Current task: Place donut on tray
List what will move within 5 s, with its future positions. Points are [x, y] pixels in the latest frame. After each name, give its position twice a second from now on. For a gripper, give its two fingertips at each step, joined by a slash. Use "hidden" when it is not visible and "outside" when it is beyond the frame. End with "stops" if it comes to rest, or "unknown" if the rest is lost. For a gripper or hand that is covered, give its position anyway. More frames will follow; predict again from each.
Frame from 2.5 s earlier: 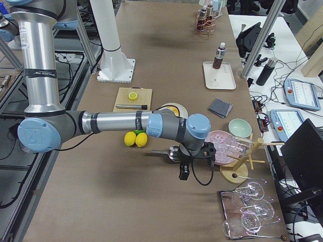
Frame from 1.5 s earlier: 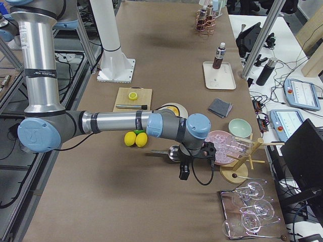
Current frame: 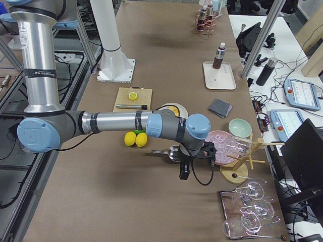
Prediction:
black gripper: [183, 179]/[184, 175] [183, 179]/[184, 175] [183, 179]/[184, 175] [182, 179]/[183, 175] [181, 180]/[182, 176] [185, 164]/[185, 160] [186, 149]/[186, 145] [182, 137]/[183, 134] [179, 133]/[179, 129] [177, 135]/[178, 131] [175, 136]/[176, 132]

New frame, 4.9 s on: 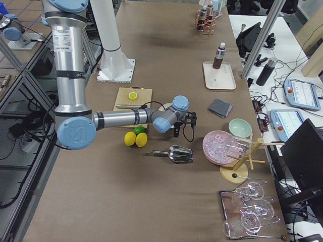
white plate: [173, 115] [173, 113] [175, 108] [182, 99] [194, 87] [205, 77] [211, 74] [215, 74] [217, 76] stops
black gripper: [176, 137]/[176, 133] [176, 130]/[176, 126] [176, 123]/[177, 120] [184, 114]/[184, 110] [196, 102]/[197, 99] [207, 91]/[207, 88] [211, 85]/[212, 82] [215, 83]/[216, 80] [217, 84]/[218, 81] stops

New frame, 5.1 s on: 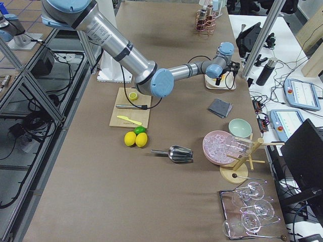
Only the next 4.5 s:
black gripper: [218, 85]/[218, 82] [209, 97]/[209, 94] [200, 110]/[201, 106] [194, 128]/[195, 124] [191, 150]/[192, 146] [187, 173]/[188, 168] [185, 182]/[186, 178] stops

